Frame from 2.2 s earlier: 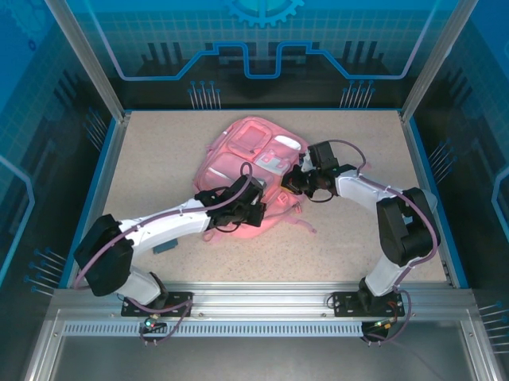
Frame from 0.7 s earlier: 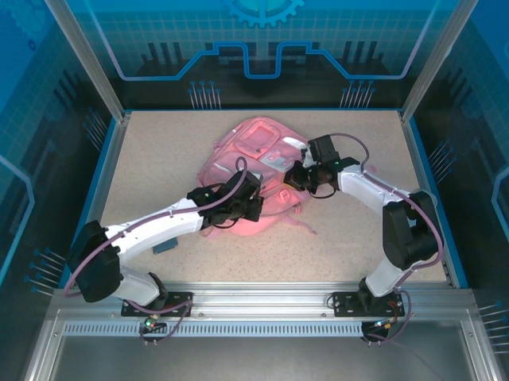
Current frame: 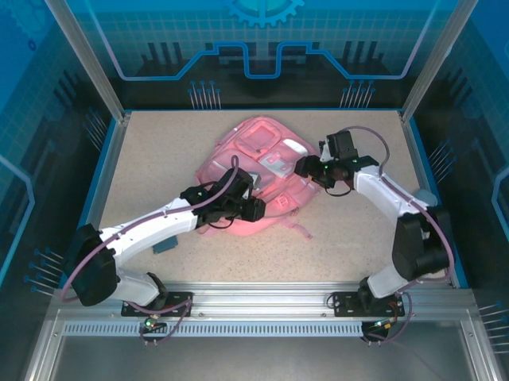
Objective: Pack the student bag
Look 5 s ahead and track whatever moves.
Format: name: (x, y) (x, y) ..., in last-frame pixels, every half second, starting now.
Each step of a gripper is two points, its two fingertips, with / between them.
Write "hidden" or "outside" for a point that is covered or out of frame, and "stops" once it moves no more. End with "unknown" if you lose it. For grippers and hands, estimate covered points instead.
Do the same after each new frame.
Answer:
pink backpack: (257, 175) (259, 175) (261, 175) (262, 175) (266, 174) (266, 172) (265, 170) (263, 170) (264, 170) (269, 170) (280, 169)
robot's left gripper: (253, 207)/(261, 209) (221, 194)/(240, 193) (211, 197)/(233, 195) (226, 196)/(245, 202) (244, 195)/(255, 207) (252, 197)/(254, 200) (253, 194)/(253, 194) (249, 194)/(249, 194) (256, 194)/(256, 194) (251, 185)/(262, 195) (257, 166)/(270, 182)
robot's right gripper: (296, 171)/(310, 178) (269, 207)/(282, 206) (260, 217)/(266, 214) (268, 208)/(268, 207) (277, 203)/(278, 202) (279, 201)/(279, 201) (291, 189)/(291, 189) (300, 177)/(301, 177) (290, 187)/(290, 187) (287, 195)/(287, 195) (313, 181)/(314, 181)

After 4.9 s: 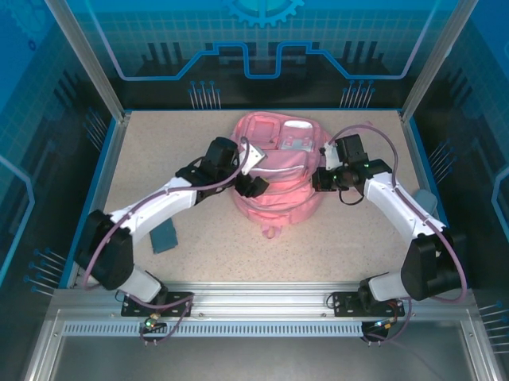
robot's left gripper: (252, 167)/(266, 183) (266, 174)/(273, 186) (272, 178)/(272, 179) (274, 175)/(275, 176) (274, 175)/(274, 176) (276, 177)/(277, 178) (265, 171)/(277, 183) (260, 193)/(276, 198) (270, 199)/(282, 201) (273, 199)/(279, 200) (275, 196)/(278, 196)
robot's right gripper: (314, 182)/(314, 182) (312, 182)/(313, 182) (299, 192)/(299, 192) (287, 193)/(298, 194) (300, 170)/(308, 178) (291, 166)/(299, 175) (294, 174)/(294, 174) (291, 172)/(292, 172) stops

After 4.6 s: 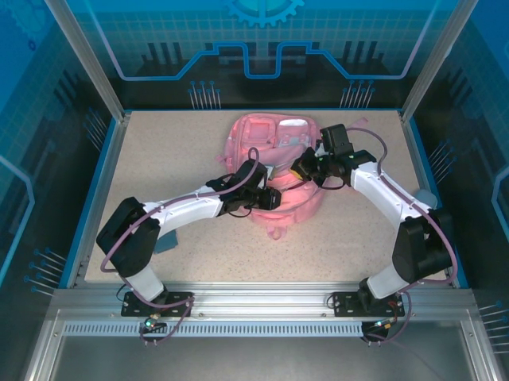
pink backpack: (274, 171) (274, 171) (274, 171) (276, 171) (279, 173) (282, 174) (285, 177) (287, 178) (287, 178) (288, 178) (277, 176)
robot's left gripper: (273, 199)/(279, 200) (274, 195)/(280, 196) (276, 196)/(285, 197) (280, 197)/(287, 198) (276, 198)/(276, 198) (249, 197)/(249, 197) (269, 206)/(270, 206) (270, 206)/(270, 206) (265, 205)/(265, 205) (246, 189)/(246, 190) (226, 182)/(227, 182)
robot's right gripper: (291, 170)/(292, 171) (292, 170)/(292, 170) (292, 170)/(292, 170) (292, 170)/(292, 170) (297, 172)/(297, 172) (310, 169)/(313, 171) (294, 180)/(301, 189) (300, 188)/(308, 197) (300, 186)/(301, 187) (297, 177)/(297, 178) (274, 174)/(274, 174)

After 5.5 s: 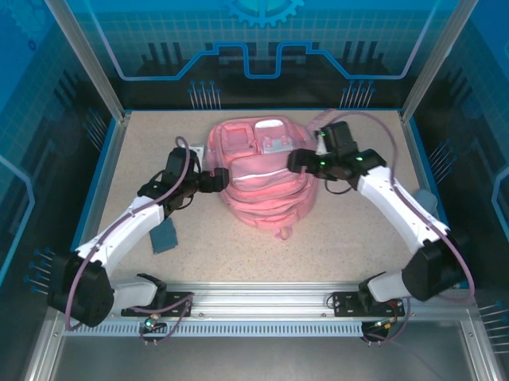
light blue pencil case: (418, 211) (418, 211) (418, 211) (398, 203) (363, 190) (359, 190) (359, 190) (357, 177) (348, 175) (323, 175) (289, 181)
robot's left gripper: (196, 173)/(223, 174) (191, 173)/(219, 172) (192, 170)/(220, 169) (193, 170)/(220, 169) (193, 170)/(220, 169) (200, 174)/(226, 173) (221, 173)/(246, 178) (261, 182)/(272, 194) (265, 184)/(267, 187) (262, 151)/(262, 151) (268, 148)/(268, 148)
robot's right gripper: (292, 164)/(316, 169) (383, 187)/(408, 204) (398, 207)/(422, 224) (394, 207)/(417, 218) (346, 197)/(370, 200) (342, 193)/(370, 197) (347, 199)/(365, 203) (345, 186)/(362, 190) (338, 184)/(355, 189) (313, 186)/(330, 187) (278, 192)/(295, 195)

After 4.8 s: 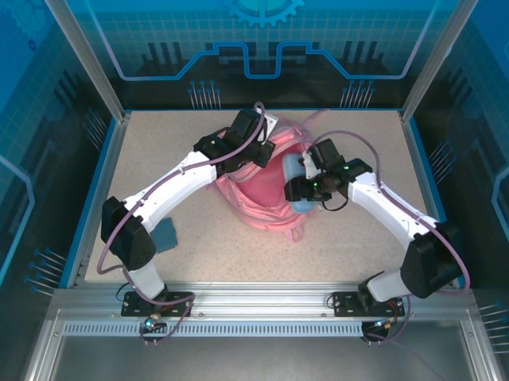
pink backpack: (265, 172) (266, 172) (265, 172) (263, 170) (261, 168) (262, 168) (262, 168) (258, 168) (258, 165) stops
light blue pencil case: (297, 183) (278, 180) (266, 181) hidden hidden hidden hidden hidden hidden hidden hidden
robot's left gripper: (266, 145)/(266, 146) (268, 146)/(269, 147) (269, 147)/(269, 147) (267, 146)/(268, 146) (263, 142)/(263, 142) (270, 149)/(275, 149) (238, 168)/(257, 165) (209, 191)/(226, 182) (215, 186)/(229, 181) (237, 195)/(246, 195) (245, 188)/(250, 189)
robot's right gripper: (288, 195)/(305, 195) (265, 182)/(284, 189) (266, 183)/(282, 190) (258, 177)/(265, 181) (253, 168)/(260, 173) (294, 185)/(309, 194) (294, 193)/(314, 198) (264, 189)/(278, 195) (280, 181)/(286, 183) (287, 170)/(295, 174) (287, 171)/(293, 174)

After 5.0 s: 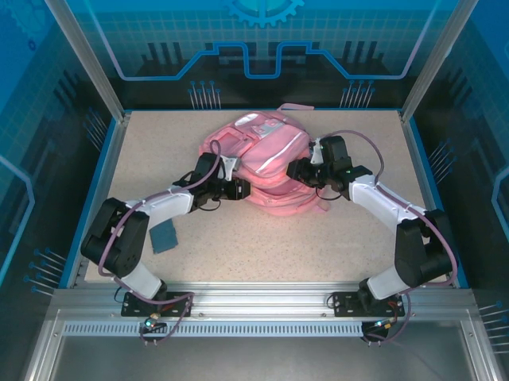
pink backpack: (260, 162) (260, 162) (253, 164) (251, 164) (251, 164) (251, 164) (251, 164) (251, 164) (249, 165) stops
robot's left gripper: (245, 188)/(250, 189) (247, 190)/(247, 190) (263, 204)/(263, 204) (265, 194)/(278, 195) (219, 180)/(240, 176) (219, 186)/(239, 181) (219, 188)/(240, 182) (229, 191)/(243, 184) (239, 193)/(245, 186) (233, 188)/(234, 187) (212, 186)/(219, 180)
robot's right gripper: (287, 171)/(293, 174) (289, 174)/(293, 176) (277, 181)/(280, 183) (282, 181)/(295, 186) (277, 194)/(293, 190) (267, 199)/(280, 194) (269, 202)/(275, 199) (271, 202)/(272, 201) (262, 203)/(263, 203) (270, 200)/(271, 200) (281, 184)/(282, 184)

